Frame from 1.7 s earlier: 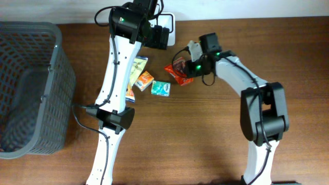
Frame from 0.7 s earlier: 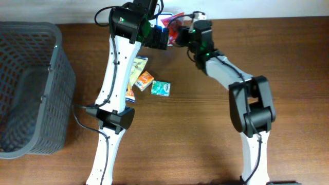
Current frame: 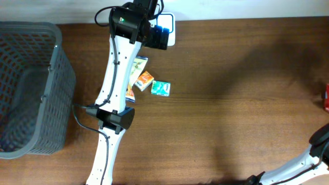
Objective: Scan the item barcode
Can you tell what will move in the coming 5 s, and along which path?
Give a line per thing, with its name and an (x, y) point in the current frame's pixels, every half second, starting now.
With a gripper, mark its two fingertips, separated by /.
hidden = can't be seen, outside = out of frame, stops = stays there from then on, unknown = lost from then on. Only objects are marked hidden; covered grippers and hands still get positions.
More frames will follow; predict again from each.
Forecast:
teal tissue pack: (161, 88) (161, 88) (161, 88) (162, 91) (166, 96) (167, 81) (168, 59) hidden (242, 49) (314, 95) (312, 97)
robot's left gripper: (138, 38)/(164, 41) (138, 37)/(164, 40) (109, 46)/(134, 43) (94, 52)/(119, 46) stops
robot's right gripper: outside (222, 61)/(240, 68) (163, 84)/(175, 76) (158, 86)/(169, 77) (169, 96)/(175, 93) (167, 79)/(167, 79) (177, 59)/(177, 59) (166, 22)/(166, 22) (292, 47)/(292, 47) (291, 55)/(309, 70) (145, 68)/(160, 78)

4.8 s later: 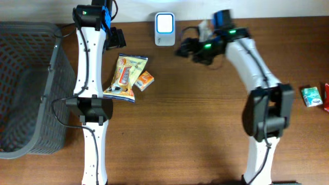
orange tissue pack: (144, 81) (156, 73) (168, 66) hidden hidden hidden hidden (322, 88) hidden hidden hidden
robot's left gripper: (95, 52)/(119, 46) (95, 52)/(119, 46) (95, 52)/(119, 46) (95, 52)/(119, 46) (95, 52)/(119, 46) (95, 52)/(119, 46) (95, 52)/(119, 46) (95, 52)/(119, 46) (95, 52)/(119, 46) (119, 53)/(142, 47) (121, 62)/(145, 62)
robot's right gripper: (178, 52)/(194, 58) (144, 79)/(154, 88) (171, 65)/(171, 65) (186, 53)/(186, 53) (182, 32)/(182, 32) (173, 14)/(173, 14) (308, 53)/(309, 53) (323, 78)/outside (306, 80)/(327, 102) (311, 86)/outside (311, 86)/outside

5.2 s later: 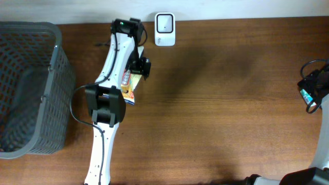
large yellow packet: (126, 78) (141, 81) (156, 85) (161, 86) (160, 84) (156, 78) (158, 82) (157, 85) (156, 83) stops
robot's left gripper: (123, 72)/(146, 74) (141, 85)/(141, 85) (153, 77)/(171, 74) (157, 82)/(171, 82) (152, 105)/(171, 102) (150, 65)/(163, 65) (155, 75)/(161, 75) (157, 82)/(157, 82) (153, 94)/(153, 94) (151, 92)/(151, 92) (159, 80)/(159, 80)

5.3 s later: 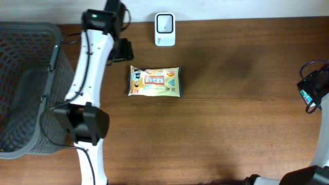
large yellow packet: (155, 82) (154, 85) (122, 72) (123, 71) (142, 74) (160, 78) (165, 79) (165, 79) (183, 76) (216, 70) (190, 78)
robot's left gripper: (107, 63)/(128, 60) (132, 85)/(143, 84) (84, 46)/(84, 46) (155, 65)/(159, 66) (159, 78)/(159, 78) (124, 58)/(148, 55) (122, 58)/(146, 55) (117, 63)/(140, 60) stops
robot's right gripper: (310, 87)/outside (310, 87)/outside (310, 87)/outside (310, 87)/outside (310, 87)/outside (310, 87)/outside (266, 58)/(283, 76) (182, 83)/(201, 88) (187, 84)/(187, 84) (227, 59)/(227, 59) (190, 54)/(211, 63)

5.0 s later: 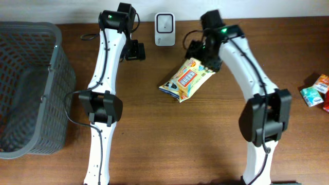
large yellow packet: (188, 79) (182, 63) (202, 37) (315, 65) (307, 63) stops
robot's right gripper: (188, 57)/(208, 67) (184, 71)/(184, 71) (173, 38)/(173, 38) (326, 70)/(326, 70) outside (277, 123)/(305, 145) (234, 109)/(261, 110) (235, 109)/(262, 109) (233, 111)/(260, 111) stops

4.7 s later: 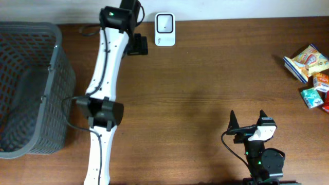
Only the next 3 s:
robot's left gripper: (118, 56)/(142, 53) (109, 87)/(135, 91) (78, 119)/(106, 115) (67, 123)/(95, 115) (77, 120)/(105, 116) stops

